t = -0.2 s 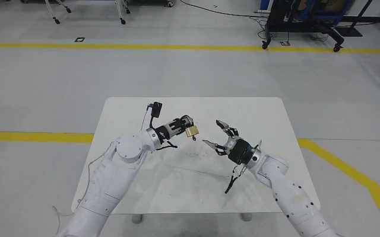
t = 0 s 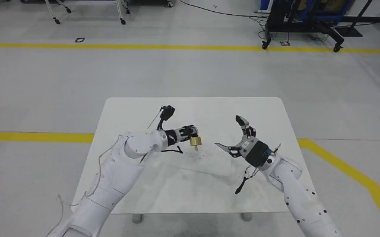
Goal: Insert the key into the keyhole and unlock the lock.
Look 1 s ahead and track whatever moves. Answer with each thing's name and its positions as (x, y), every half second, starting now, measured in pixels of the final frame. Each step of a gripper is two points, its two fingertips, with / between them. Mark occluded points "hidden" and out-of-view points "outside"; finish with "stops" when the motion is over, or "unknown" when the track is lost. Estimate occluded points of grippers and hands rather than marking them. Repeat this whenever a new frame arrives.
brass padlock with key: (195, 140) (196, 153) (196, 153)
robot's left gripper: (199, 130)/(199, 129) (195, 149)/(196, 149) (188, 145)/(208, 138)

